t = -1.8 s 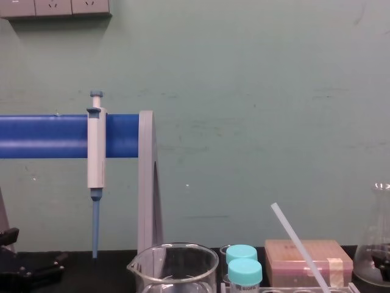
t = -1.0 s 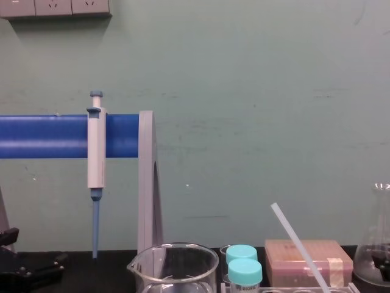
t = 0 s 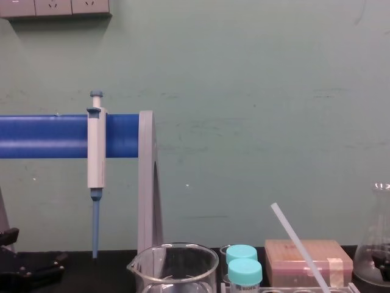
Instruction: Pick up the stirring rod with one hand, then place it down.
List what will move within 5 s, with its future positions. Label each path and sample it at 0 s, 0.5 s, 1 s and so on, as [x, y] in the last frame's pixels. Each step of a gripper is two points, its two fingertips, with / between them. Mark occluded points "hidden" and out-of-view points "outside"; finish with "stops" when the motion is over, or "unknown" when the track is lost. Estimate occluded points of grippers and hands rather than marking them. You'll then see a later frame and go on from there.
translucent white stirring rod: [319, 279] [319, 279] [319, 279] [319, 279] [319, 279] [319, 279] [321, 278] [323, 270] [328, 229] [341, 169] [345, 123]
right black gripper: [374, 256]/[389, 236] [353, 225]/[386, 205] [317, 236]/[349, 211] [289, 257]/[318, 228] [283, 257]/[309, 233] [283, 253]/[304, 233] [287, 248]/[302, 236] [295, 236]/[303, 230] [307, 189]/[316, 185] [326, 127]/[336, 125] [332, 82]/[343, 81]

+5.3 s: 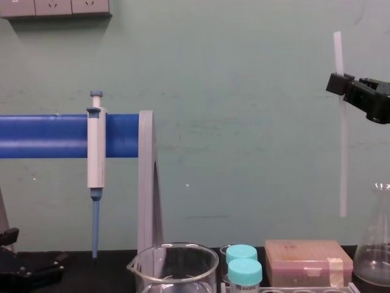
translucent white stirring rod: [344, 125] [342, 131] [343, 133] [342, 136] [342, 139] [342, 139] [343, 139] [341, 145] [342, 147] [343, 177] [343, 207]
right black gripper: [330, 82]/[341, 82] [328, 89]/[339, 88] [329, 92]/[340, 91] [328, 94]/[339, 93] [327, 97]/[338, 95] [328, 97]/[338, 96] [328, 97]/[339, 96] [326, 103]/[337, 101] [327, 104]/[338, 103] [327, 136]/[338, 134] [327, 169]/[337, 165]

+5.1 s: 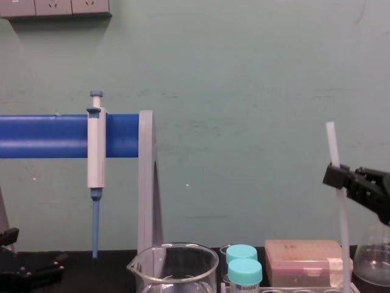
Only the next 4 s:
translucent white stirring rod: [343, 213] [337, 247] [335, 264] [335, 268] [326, 275] [319, 279] stops
right black gripper: [327, 175]/[337, 172] [320, 210]/[330, 206] [317, 227]/[326, 223] [317, 231]/[326, 226] [311, 235]/[323, 221] [318, 230]/[340, 213] [347, 213]/[386, 202] [371, 239]/[389, 223] [373, 246]/[389, 229]

